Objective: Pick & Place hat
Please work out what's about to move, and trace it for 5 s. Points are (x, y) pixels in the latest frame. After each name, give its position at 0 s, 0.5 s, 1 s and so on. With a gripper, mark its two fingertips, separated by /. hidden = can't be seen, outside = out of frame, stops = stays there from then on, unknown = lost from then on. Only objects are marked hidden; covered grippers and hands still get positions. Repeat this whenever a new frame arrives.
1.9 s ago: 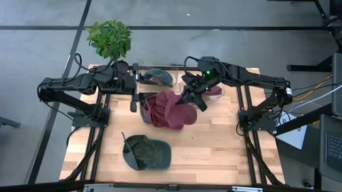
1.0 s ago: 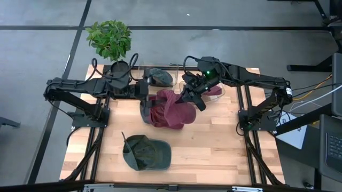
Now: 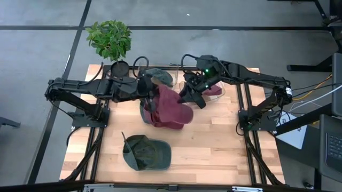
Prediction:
maroon cap: (173, 104) (166, 102) (166, 96) (167, 90) (169, 84) (168, 85) (168, 86) (173, 85) (190, 76) (200, 73) (205, 73)
robot's left gripper: (165, 87)/(165, 87) (162, 87)/(162, 87) (162, 79)/(162, 79) (161, 75)/(161, 75) (161, 75)/(161, 75) (163, 76)/(163, 76) (163, 79)/(163, 80) (165, 85)/(167, 89) (165, 88)/(167, 95) (166, 88)/(168, 94) (166, 91)/(168, 97)
robot's right gripper: (178, 104)/(177, 100) (170, 92)/(169, 86) (165, 88)/(166, 82) (162, 83)/(164, 77) (160, 84)/(164, 74) (161, 80)/(167, 71) (168, 75)/(168, 75) (172, 73)/(172, 73) (190, 63)/(190, 63) (198, 62)/(198, 62) (202, 63)/(202, 63)

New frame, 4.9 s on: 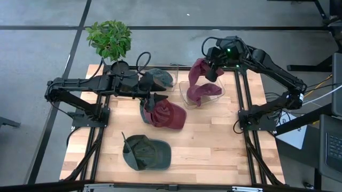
maroon cap: (204, 71) (206, 81) (206, 84) (207, 81) (206, 82) (206, 85) (206, 90) (206, 92) (207, 92) stops
robot's left gripper: (166, 90)/(168, 97) (166, 91)/(168, 98) (166, 92)/(168, 98) (166, 92)/(168, 98) (166, 91)/(168, 98) (166, 91)/(168, 98) (166, 91)/(168, 98) (166, 92)/(168, 98) (167, 91)/(168, 98) (166, 91)/(168, 98) (162, 105)/(162, 112)
robot's right gripper: (201, 61)/(201, 61) (203, 69)/(203, 68) (203, 73)/(203, 73) (207, 68)/(207, 67) (204, 66)/(204, 66) (204, 75)/(204, 75) (208, 87)/(208, 87) (210, 91)/(211, 90) (214, 95)/(216, 90) (216, 90)/(219, 82) (216, 87)/(219, 79)

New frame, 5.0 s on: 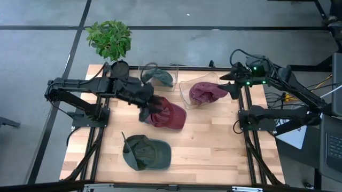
dark green cap: (146, 153) (146, 153) (146, 153) (146, 153) (146, 153) (146, 154) (143, 149) (140, 144) (136, 139) (146, 116) (142, 98)
robot's left gripper: (162, 105)/(162, 112) (145, 123)/(144, 130) (134, 136)/(131, 143) (131, 146)/(125, 151) (137, 150)/(131, 156) (129, 157)/(125, 161) (129, 166)/(129, 166) (135, 155)/(134, 156) (138, 133)/(138, 133) (144, 106)/(144, 107) (135, 83)/(134, 83)
robot's right gripper: (216, 87)/(219, 79) (199, 108)/(199, 98) (186, 124)/(187, 114) (179, 134)/(181, 124) (180, 139)/(183, 130) (180, 138)/(183, 130) (179, 138)/(183, 130) (179, 138)/(182, 130) (172, 134)/(174, 125) (169, 122)/(170, 109) (158, 115)/(161, 102)

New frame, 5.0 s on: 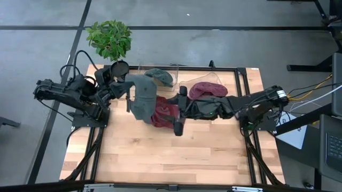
dark green cap: (142, 98) (143, 94) (145, 97) (146, 100) (146, 101) (146, 99) (146, 96) (149, 93) (151, 90) (152, 90) (156, 95)
robot's left gripper: (135, 83)/(134, 83) (136, 82)/(136, 82) (143, 85)/(142, 85) (144, 89)/(143, 89) (141, 85)/(141, 85) (145, 83)/(145, 83) (149, 81)/(149, 81) (146, 75)/(146, 75) (145, 75)/(146, 75) (146, 76)/(146, 77) (152, 93)/(152, 94)
robot's right gripper: (158, 115)/(161, 102) (151, 101)/(155, 89) (155, 104)/(155, 91) (156, 102)/(156, 90) (156, 109)/(154, 97) (154, 107)/(153, 94) (154, 106)/(152, 94) (154, 105)/(154, 95) (154, 93)/(157, 88) (157, 90)/(157, 89) (161, 92)/(161, 91)

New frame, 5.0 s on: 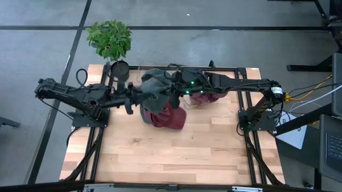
dark green cap: (156, 95) (162, 108) (159, 111) (159, 113) (160, 116) (160, 118) (160, 121) (160, 121) (159, 121) (157, 118) (152, 119)
robot's left gripper: (152, 93)/(152, 94) (151, 110)/(149, 113) (153, 88)/(153, 91) (160, 102)/(160, 105) (158, 103)/(158, 109) (160, 95)/(158, 102) (165, 104)/(163, 111) (162, 111)/(160, 116) (160, 114)/(160, 114) (157, 111)/(157, 112) (151, 106)/(151, 106)
robot's right gripper: (161, 92)/(161, 91) (168, 98)/(168, 98) (166, 104)/(166, 102) (165, 106)/(164, 105) (164, 110)/(163, 109) (166, 113)/(166, 112) (165, 114)/(165, 113) (164, 114)/(164, 113) (164, 114)/(164, 113) (168, 118)/(168, 116) (173, 117)/(172, 112)

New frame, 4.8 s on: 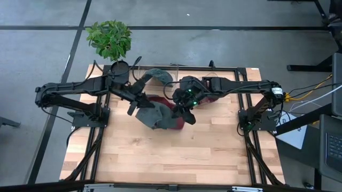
dark green cap: (156, 115) (146, 125) (139, 131) (144, 125) (148, 120) (150, 119) (150, 117) (158, 112) stops
robot's left gripper: (155, 106)/(155, 106) (146, 112)/(146, 112) (139, 126)/(139, 126) (144, 115)/(144, 115) (146, 113)/(146, 113) (148, 111)/(148, 111) (146, 112)/(146, 113) (146, 109)/(146, 110) (154, 95)/(155, 101) (161, 98)/(163, 105) (163, 103)/(164, 108)
robot's right gripper: (172, 118)/(171, 114) (175, 113)/(175, 112) (161, 112)/(159, 107) (157, 117)/(155, 108) (154, 115)/(153, 108) (154, 114)/(154, 109) (158, 109)/(158, 109) (163, 104)/(163, 103) (164, 101)/(164, 101) stops

